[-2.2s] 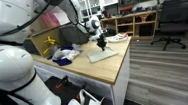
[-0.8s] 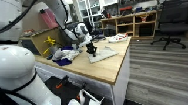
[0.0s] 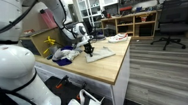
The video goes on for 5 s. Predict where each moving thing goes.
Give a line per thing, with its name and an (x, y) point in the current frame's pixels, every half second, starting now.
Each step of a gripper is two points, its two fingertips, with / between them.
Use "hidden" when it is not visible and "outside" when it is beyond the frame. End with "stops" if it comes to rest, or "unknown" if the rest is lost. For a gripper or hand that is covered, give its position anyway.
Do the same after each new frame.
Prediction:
light grey towel: (100, 55) (95, 55) stops
gripper: (92, 56)/(92, 56) (87, 56)/(86, 57) (90, 49)/(86, 49) (100, 42)/(93, 43) (104, 42)/(97, 44) (105, 45)/(97, 47) (106, 47)/(98, 49) (108, 48)/(100, 50) (108, 49)/(100, 50) (107, 51)/(100, 52) (106, 51)/(101, 52)

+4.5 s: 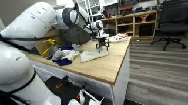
light grey towel: (94, 55) (94, 55) (94, 55) (98, 51) (101, 48) (102, 47) (101, 49) (99, 51) stops
gripper: (107, 51)/(100, 52) (106, 51)/(101, 52) (103, 52)/(101, 52) (104, 46)/(104, 46) (106, 38)/(105, 38) (103, 40)/(102, 41) (100, 46)/(100, 47) (97, 48)/(96, 48) (96, 47)/(95, 47) (97, 47)/(93, 49) (94, 43)/(88, 44)

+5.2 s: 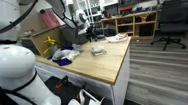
gripper: (96, 41)/(91, 42) (103, 45)/(99, 45) (100, 48)/(99, 48) (97, 48)/(97, 48) (97, 51)/(97, 51) (97, 51)/(97, 51) (97, 50)/(97, 50) (101, 50)/(101, 50) (102, 52)/(102, 52) (99, 51)/(99, 51) (96, 51)/(96, 51)

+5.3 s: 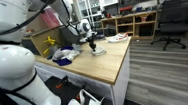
gripper: (95, 51)/(95, 51) (92, 51)/(92, 51) (91, 49)/(91, 49) (88, 45)/(88, 45) (86, 40)/(86, 40) (85, 37)/(85, 37) (80, 36)/(78, 37) (75, 31)/(68, 34) (74, 26)/(67, 29) (76, 23)/(69, 26) (76, 22)/(70, 25)

